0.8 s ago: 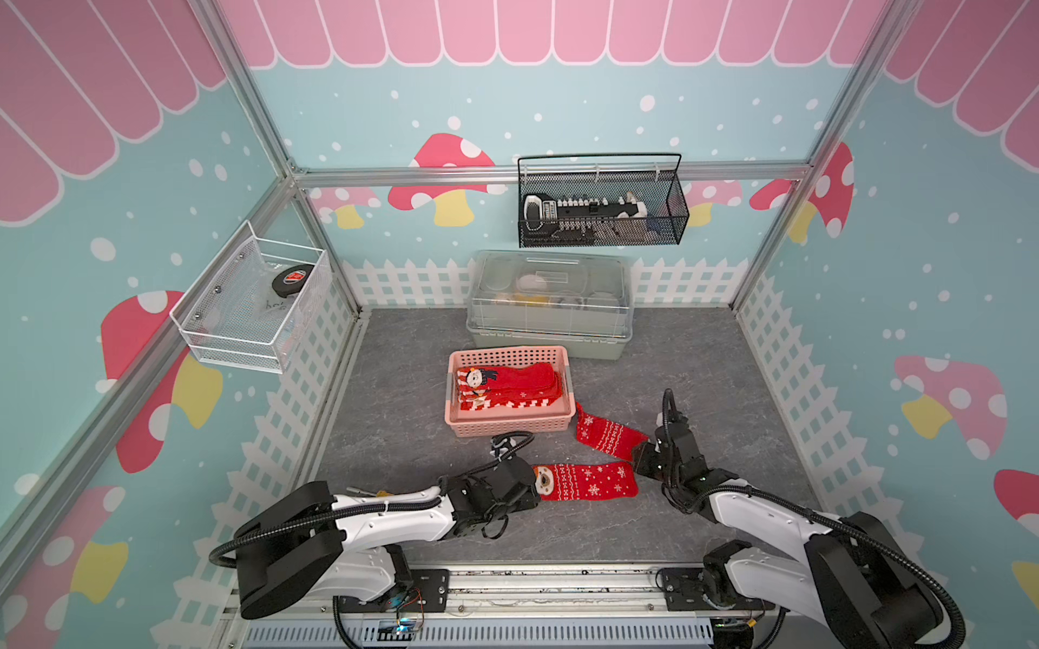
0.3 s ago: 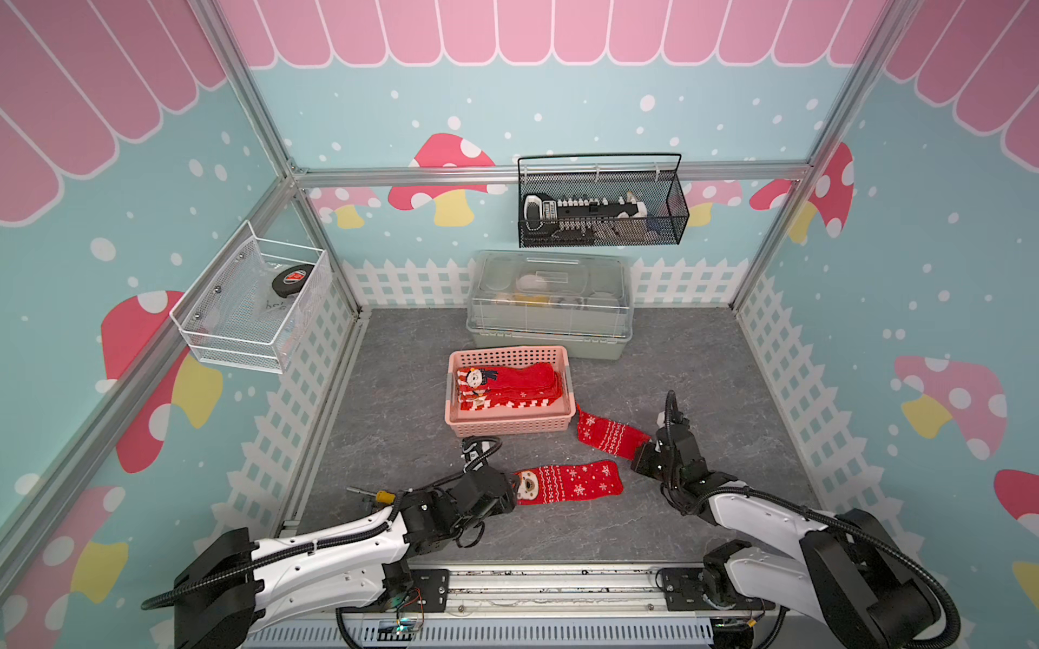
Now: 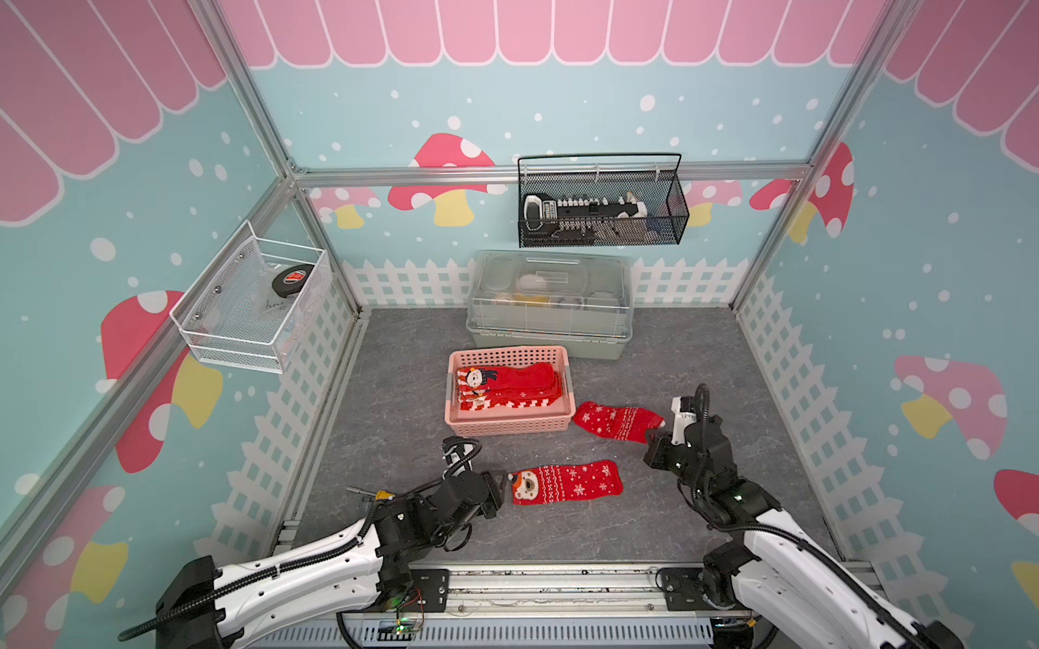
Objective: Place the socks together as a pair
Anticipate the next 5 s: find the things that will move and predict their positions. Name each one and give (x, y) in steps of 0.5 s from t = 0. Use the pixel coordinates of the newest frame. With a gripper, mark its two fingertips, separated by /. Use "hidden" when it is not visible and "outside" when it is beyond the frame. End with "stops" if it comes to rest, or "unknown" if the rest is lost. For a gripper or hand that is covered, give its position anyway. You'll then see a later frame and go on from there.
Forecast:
red Christmas sock: (619, 422) (654, 419) (652, 440) (615, 456) (573, 474) (558, 484) (565, 484) stops
left gripper: (502, 477)/(503, 498) (497, 477)/(498, 500) (497, 477)/(498, 500) (497, 477)/(498, 500) (498, 478)/(499, 500) (504, 480)/(506, 502) (515, 482)/(517, 503) (521, 484)/(523, 503) (523, 485)/(524, 499) (523, 482)/(524, 492) (531, 480)/(532, 490)
right gripper: (654, 430)/(651, 436) (669, 410)/(666, 417) (666, 432)/(663, 439) (628, 448)/(624, 455) (580, 455)/(577, 462) (584, 459)/(582, 469) (616, 465)/(617, 480) stops

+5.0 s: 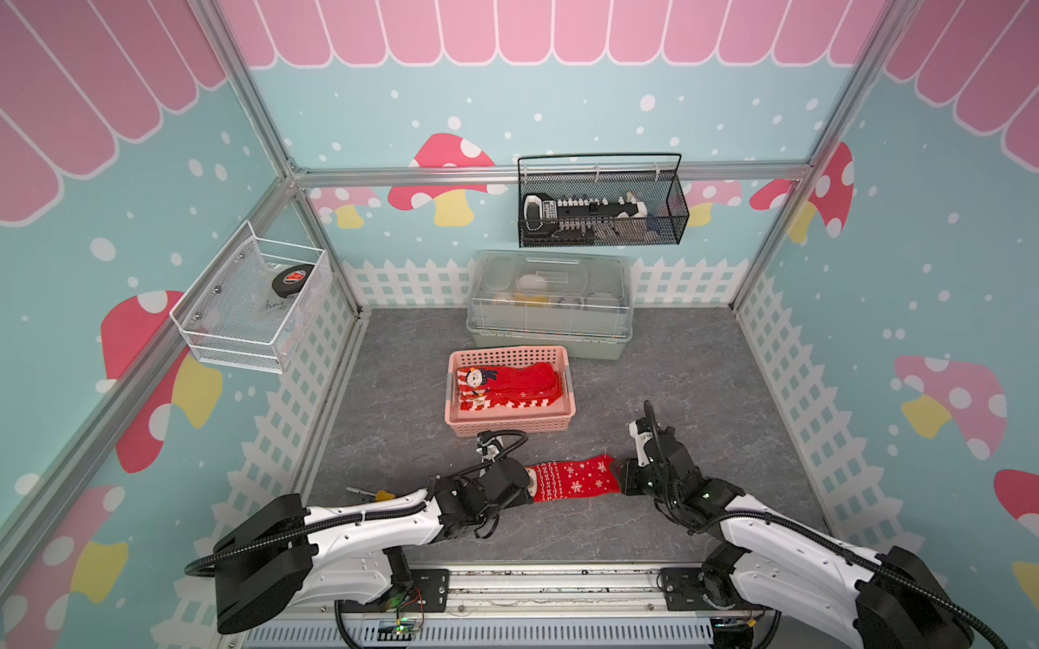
red Christmas sock: (571, 479) (571, 479) (571, 479) (567, 446) (523, 362) (514, 371) (505, 381) stops
red Christmas sock: (571, 479) (571, 479) (571, 479) (567, 445) (523, 358) (513, 368) (503, 378) stops
left gripper: (531, 480)/(532, 490) (534, 480)/(536, 490) (541, 479)/(542, 488) (534, 448)/(536, 458) (483, 362)/(484, 370) (476, 363)/(478, 372) (469, 363)/(471, 373) (489, 357)/(489, 378) (471, 377)/(475, 403) (414, 367)/(438, 389) (395, 381)/(430, 394)
right gripper: (617, 469)/(619, 479) (610, 471)/(612, 480) (610, 471)/(612, 480) (607, 436)/(609, 445) (569, 357)/(569, 365) (552, 359)/(552, 368) (536, 360)/(536, 370) (547, 353)/(554, 377) (604, 370)/(607, 400) (644, 399)/(701, 389) (656, 401)/(711, 394)

